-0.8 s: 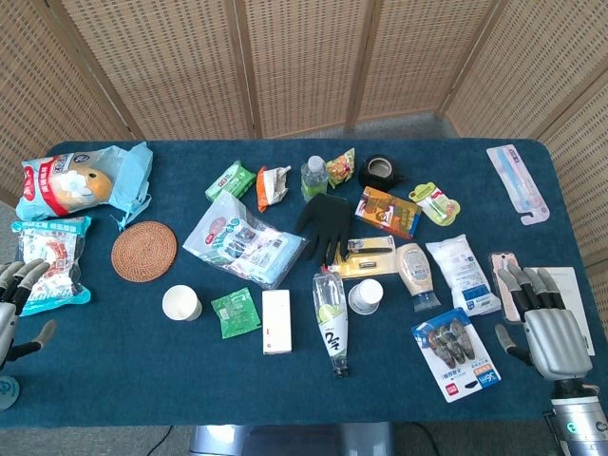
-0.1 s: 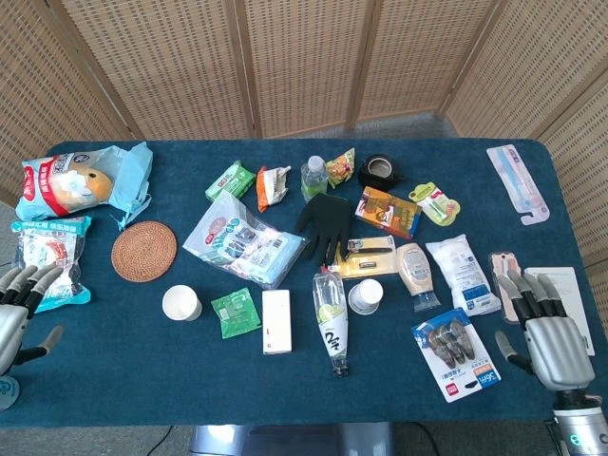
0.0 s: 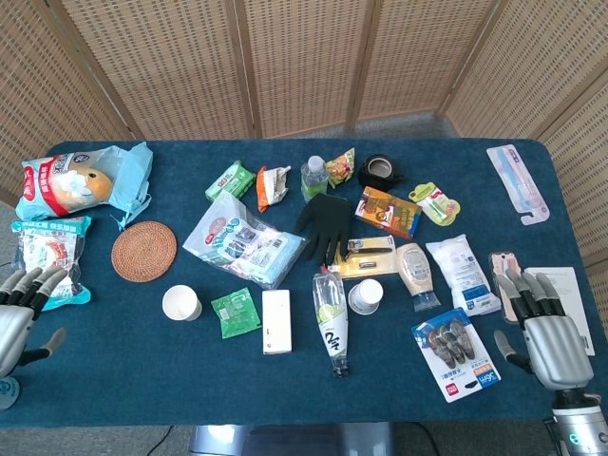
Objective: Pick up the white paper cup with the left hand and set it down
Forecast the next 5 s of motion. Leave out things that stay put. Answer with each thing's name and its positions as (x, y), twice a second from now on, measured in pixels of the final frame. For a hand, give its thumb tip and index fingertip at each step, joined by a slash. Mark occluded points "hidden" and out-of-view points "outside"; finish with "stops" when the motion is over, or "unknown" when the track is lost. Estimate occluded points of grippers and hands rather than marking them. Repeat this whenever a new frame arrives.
white paper cup: (181, 303) (181, 303) (181, 303) (181, 303) (183, 304) (174, 295) (168, 287) (171, 291) (176, 283) (181, 274) (181, 275)
left hand: (63, 330)/(67, 271) (97, 333)/(111, 278) (140, 329)/(158, 279) (168, 325)/(187, 278) (181, 319)/(198, 282) (173, 306)/(190, 277) (163, 301)/(187, 274) (171, 302)/(192, 284) (171, 298)/(194, 270) (160, 294)/(183, 252) (133, 297)/(145, 251)
right hand: (498, 333)/(500, 276) (500, 332)/(502, 276) (506, 332)/(510, 275) (510, 332)/(514, 275) (512, 332)/(516, 276) (509, 331)/(513, 274) (511, 331)/(515, 275) (513, 332)/(519, 276) (514, 333)/(520, 277) (512, 334)/(517, 278) (505, 333)/(508, 277)

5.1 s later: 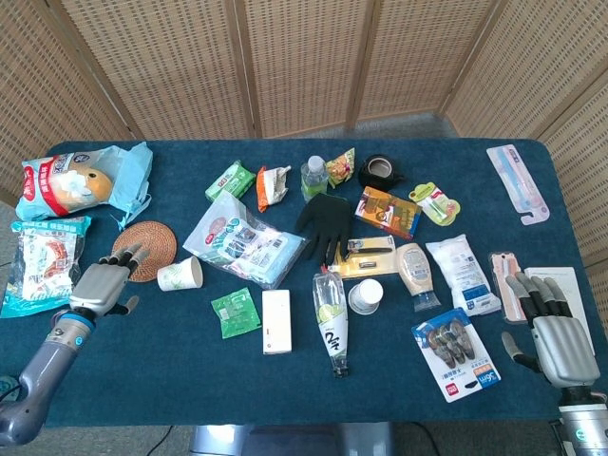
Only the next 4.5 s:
white paper cup: (181, 275) (181, 275) (182, 279) (173, 268) (163, 265) (168, 274) (170, 283) (191, 293) stops
left hand: (137, 297)/(148, 252) (155, 296)/(165, 252) (168, 294)/(176, 262) (159, 280)/(166, 252) (153, 277)/(167, 250) (161, 285)/(179, 262) (168, 294)/(188, 284) (184, 297)/(203, 276) (171, 283)/(191, 252) (104, 287)/(112, 242)
right hand: (505, 333)/(508, 277) (510, 336)/(515, 279) (514, 337)/(521, 280) (518, 339)/(525, 281) (519, 339)/(525, 281) (520, 339)/(527, 282) (522, 340)/(530, 283) (524, 341)/(534, 284) (523, 338)/(531, 280) (525, 323)/(534, 266)

